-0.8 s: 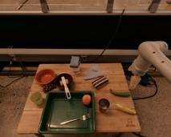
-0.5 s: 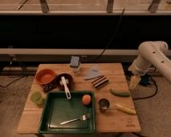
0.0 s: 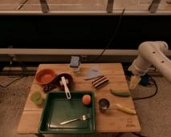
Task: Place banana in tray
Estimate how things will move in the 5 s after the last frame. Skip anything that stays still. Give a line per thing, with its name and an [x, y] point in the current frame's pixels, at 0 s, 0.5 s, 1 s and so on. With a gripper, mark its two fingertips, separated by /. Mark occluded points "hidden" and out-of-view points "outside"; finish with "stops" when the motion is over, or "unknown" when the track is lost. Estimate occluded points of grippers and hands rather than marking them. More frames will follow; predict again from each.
robot's right gripper: [129, 90]/[126, 74] [129, 90]/[126, 74] [129, 90]/[126, 74] [129, 90]/[126, 74] [130, 95]/[127, 79] [136, 113]/[132, 93] [136, 124]/[131, 103] [132, 124]/[128, 104] [129, 124]/[126, 105] [127, 121]/[124, 109] [125, 114]/[125, 113]

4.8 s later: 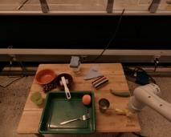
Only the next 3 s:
yellow banana: [125, 112] [118, 108] [111, 103] [102, 106] [93, 111] [81, 112] [81, 121]
robot's right gripper: [126, 117]/[125, 112] [125, 110]/[124, 109] [115, 104]/[115, 103] [104, 107]/[104, 106] [96, 115]/[93, 109] [89, 123]/[80, 106] [88, 125]/[78, 105]

